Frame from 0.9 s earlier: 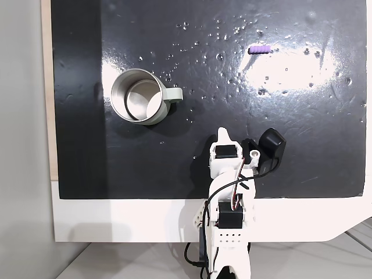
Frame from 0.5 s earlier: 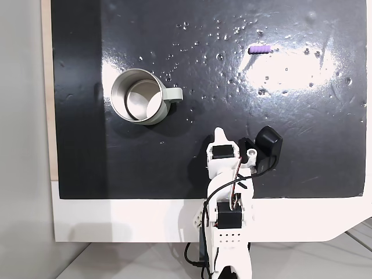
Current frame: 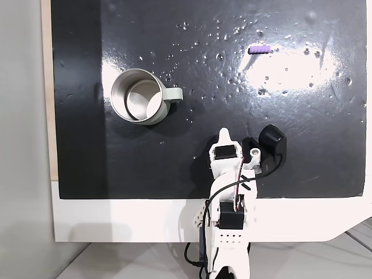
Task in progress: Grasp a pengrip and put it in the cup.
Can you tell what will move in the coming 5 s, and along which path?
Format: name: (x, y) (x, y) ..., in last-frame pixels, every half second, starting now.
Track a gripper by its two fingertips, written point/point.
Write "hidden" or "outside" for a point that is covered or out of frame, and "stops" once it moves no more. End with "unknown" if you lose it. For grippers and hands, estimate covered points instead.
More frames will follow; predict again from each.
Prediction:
gripper: (229, 130)/(229, 130) (263, 125)/(263, 125) (268, 114)/(268, 114) (290, 79)/(290, 79) (263, 59)/(263, 59) (264, 49)/(264, 49) (259, 56)/(259, 56) (262, 56)/(263, 53) (264, 49)/(269, 33) (260, 57)/(268, 34) (255, 62)/(260, 45)

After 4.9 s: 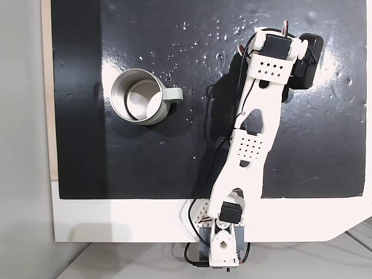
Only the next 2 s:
gripper: (255, 62)/(261, 42) (253, 64)/(253, 63) (215, 40)/(215, 39) (135, 63)/(134, 62) (115, 104)/(115, 103)

